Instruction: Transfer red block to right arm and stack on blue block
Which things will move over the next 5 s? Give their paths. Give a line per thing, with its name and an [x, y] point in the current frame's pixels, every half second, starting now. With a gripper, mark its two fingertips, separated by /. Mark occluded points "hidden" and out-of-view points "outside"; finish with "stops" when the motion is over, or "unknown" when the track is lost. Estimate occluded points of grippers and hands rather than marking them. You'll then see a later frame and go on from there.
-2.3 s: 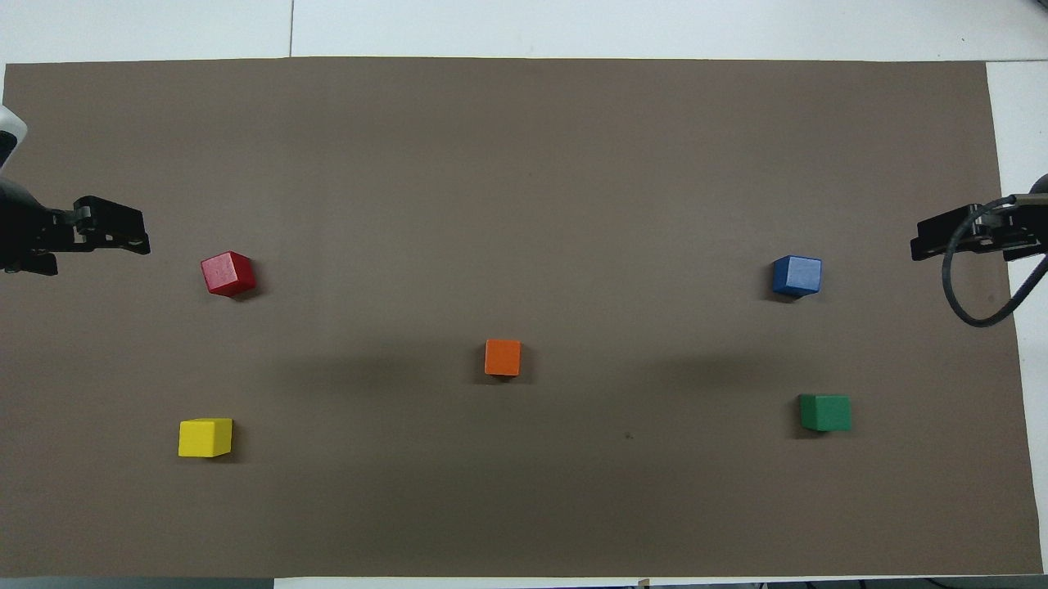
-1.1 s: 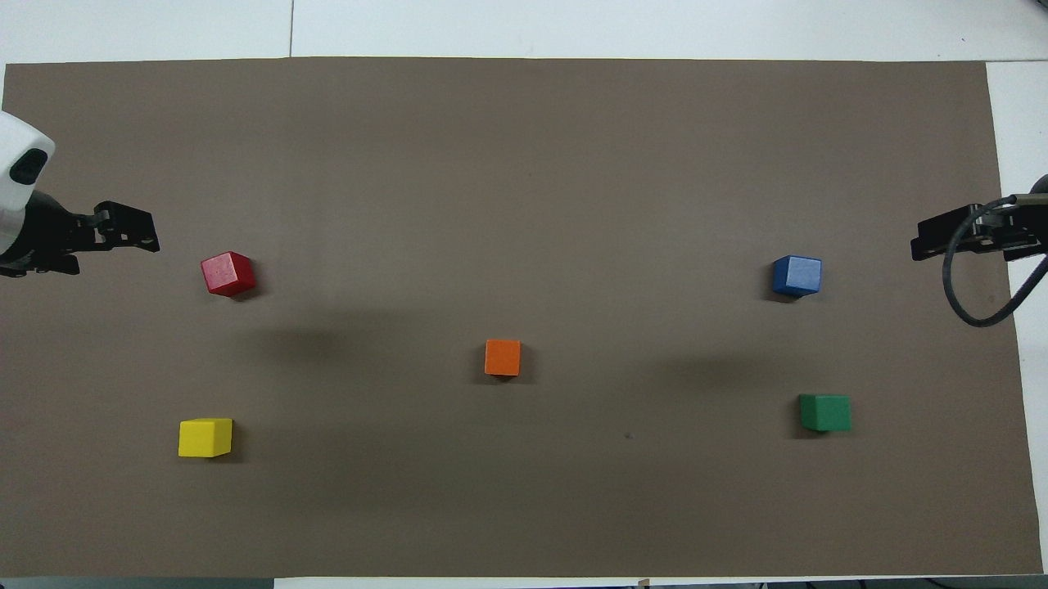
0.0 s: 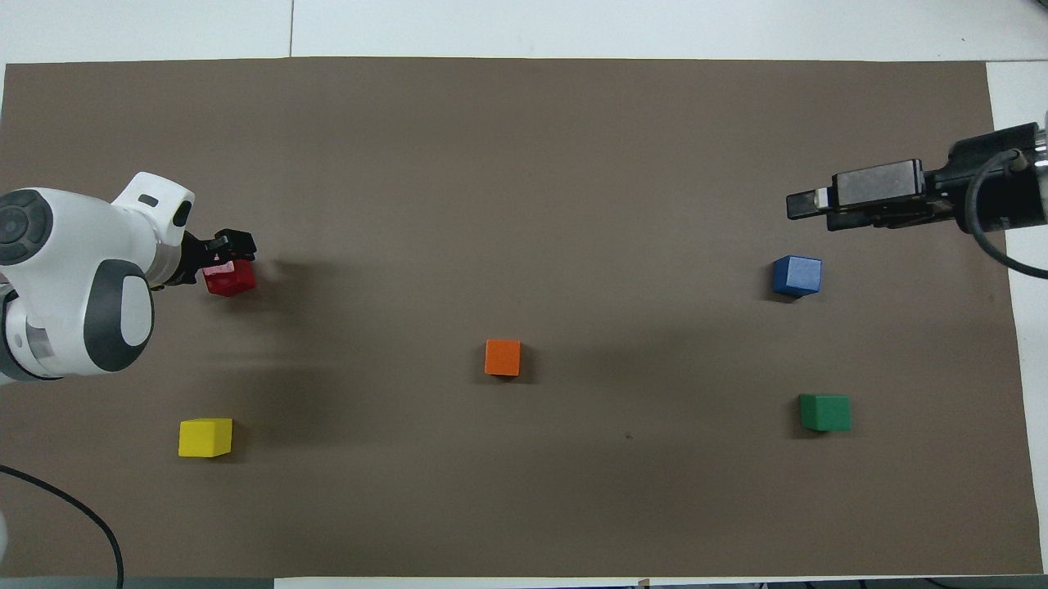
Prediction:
red block: [228, 273] [238, 275] [227, 264] [293, 251] [417, 224] [489, 222] [507, 238] [507, 242] [517, 220] [554, 197] [646, 192]
robot's left gripper: [243, 250]/[188, 272] [256, 262]/[220, 276] [237, 251]/[207, 271] [306, 226]/[290, 272] [445, 195]/[452, 247] [497, 194]/[513, 243] [518, 218]/[530, 268] [514, 216]/[525, 266] [483, 184]/[505, 273] [342, 167]/[344, 258] [201, 179]/[177, 257]
robot's right gripper: [825, 219]/[788, 207] [712, 208]/[717, 182] [623, 211]/[656, 183] [528, 225]/[583, 202] [491, 241]/[551, 221] [482, 236]/[542, 216] [466, 226]/[500, 217] [462, 224]/[495, 215] [473, 192]/[504, 178] [502, 176]/[529, 155] [605, 175]/[611, 150]

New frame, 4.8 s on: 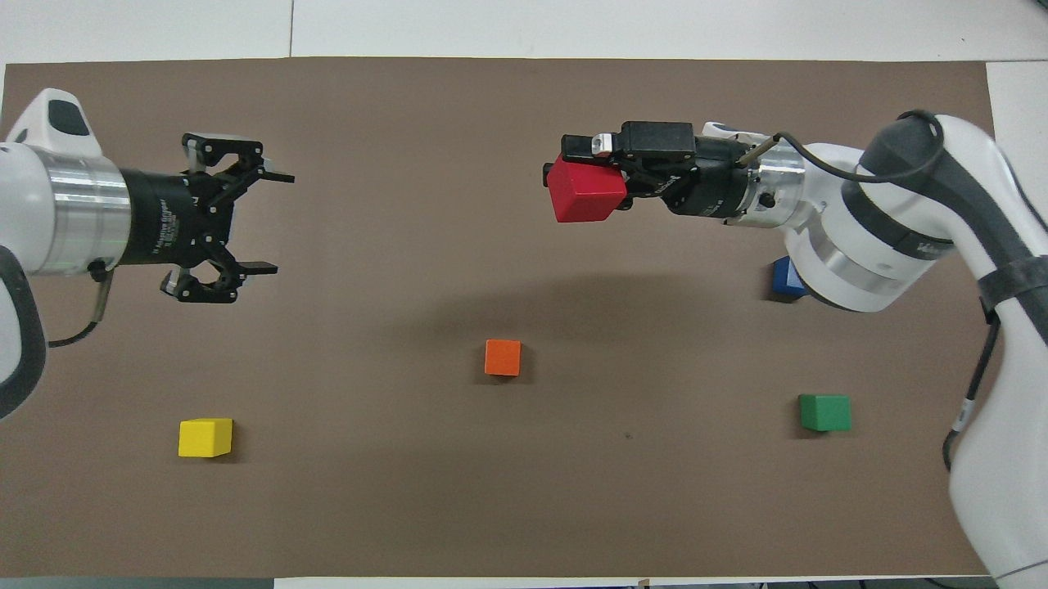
red block: [585, 190] [716, 194] [810, 201] [872, 212] [839, 237] [823, 251] [822, 261] [819, 264] stops
robot's left gripper: [274, 174]/[260, 258] [173, 205]/[120, 266] [153, 266]/[71, 291] [150, 285]/[61, 303] [120, 260]/[27, 279] [118, 234]/[25, 252] [130, 241]/[38, 258] [133, 240]/[43, 259] [124, 239]/[34, 259] stops
robot's right gripper: [544, 172]/[561, 147] [682, 180]/[678, 160] [803, 186]/[774, 179] [883, 198]/[839, 198] [845, 223]/[806, 223] [832, 233]/[795, 232] [836, 249]/[800, 244] [833, 252]/[797, 247] [828, 255]/[793, 250] stops

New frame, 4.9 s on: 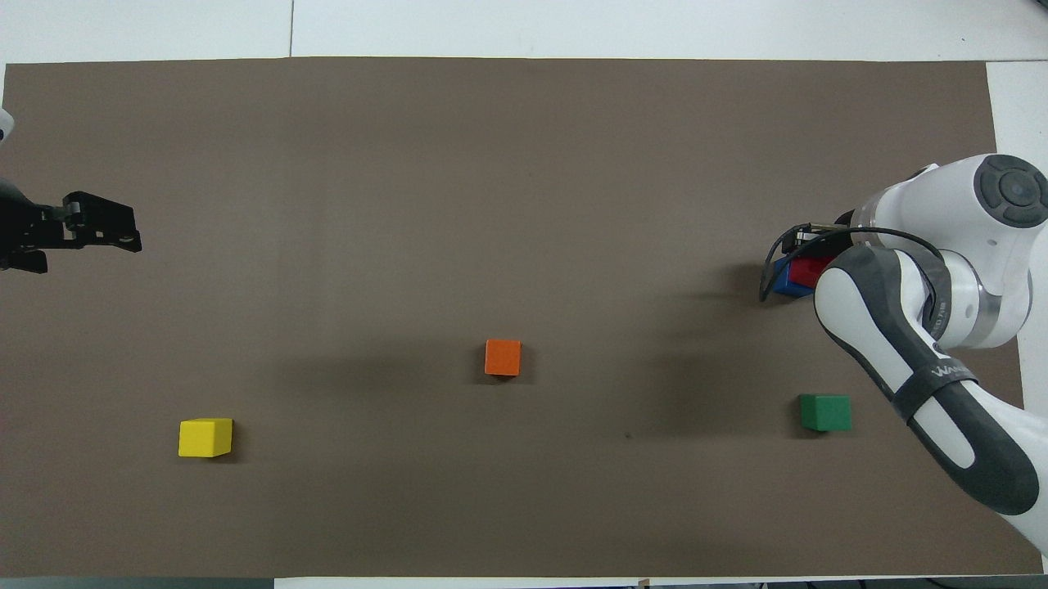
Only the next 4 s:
robot's right gripper: [825, 256]/[790, 251] [822, 256]/[788, 251] [823, 256]/[787, 251] [835, 259]/[777, 251] [848, 242]/[785, 235] [896, 239]/[822, 232] [960, 257]/[873, 253] [969, 250]/[883, 252] [975, 248]/[887, 252]

